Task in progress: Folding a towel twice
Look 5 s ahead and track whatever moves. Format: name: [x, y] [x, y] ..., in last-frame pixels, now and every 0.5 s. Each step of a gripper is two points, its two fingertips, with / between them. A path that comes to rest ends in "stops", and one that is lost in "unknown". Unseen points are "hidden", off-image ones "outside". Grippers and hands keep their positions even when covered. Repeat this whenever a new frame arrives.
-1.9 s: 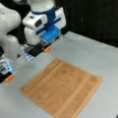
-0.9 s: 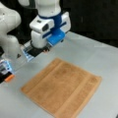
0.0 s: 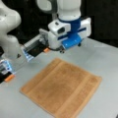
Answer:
gripper: [63, 52]/[78, 46] [73, 56]/[88, 50] [80, 59]/[94, 53] [90, 65]/[103, 59] [95, 72]/[109, 66] [97, 74]/[112, 71] [95, 79]/[109, 77] [93, 80]/[107, 78] [93, 79]/[107, 77] [92, 79]/[106, 77] [92, 79]/[105, 77]

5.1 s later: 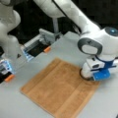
tan towel: [62, 88] [62, 88] [62, 88] [61, 88] [61, 88] [60, 88] [57, 87] [52, 84] [49, 82] [49, 82] [49, 80]
gripper: [92, 79]/[105, 77] [97, 79]/[103, 78] [100, 80]/[100, 79] [99, 78]/[99, 78] [93, 75]/[94, 75] [83, 75]/[84, 75] [74, 72]/[75, 72] [63, 62]/[64, 62] [54, 59]/[55, 59] [54, 60]/[55, 60] [56, 57]/[57, 57]

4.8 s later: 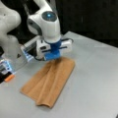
tan towel: [49, 81] [48, 79] [48, 78] [48, 77] [48, 78] stops
gripper: [55, 58]/[56, 58] [56, 56]/[57, 56] [52, 55]/[53, 55] [49, 54]/[49, 54] [47, 56]/[54, 55] [44, 53]/[56, 51] [48, 50]/[60, 48] [55, 54]/[68, 52] [59, 55]/[72, 53] [62, 55]/[75, 54] [64, 60]/[76, 59]

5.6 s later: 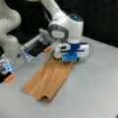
tan towel: [48, 78] [48, 78] [48, 78] [49, 79] [49, 79] [48, 80] [46, 84] [45, 88] [44, 92] [44, 94] [42, 96]
gripper: [64, 61]/[77, 61] [64, 62]/[76, 61] [65, 63]/[76, 62] [68, 64]/[70, 64] [68, 63]/[69, 63] [63, 60]/[64, 60] [55, 62]/[57, 62] [48, 65]/[50, 65] [42, 77]/[44, 76] [45, 85]/[46, 84] [38, 94]/[38, 92]

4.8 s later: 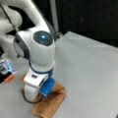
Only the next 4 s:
tan towel: [43, 95] [42, 97] [43, 98] [43, 98] stops
gripper: [41, 90]/[42, 88] [36, 99]/[37, 97] [41, 101]/[42, 100] [43, 101]/[44, 98] [40, 106]/[47, 93] [38, 106]/[46, 92] [31, 101]/[40, 87] [30, 93]/[41, 80] [35, 85]/[47, 73]

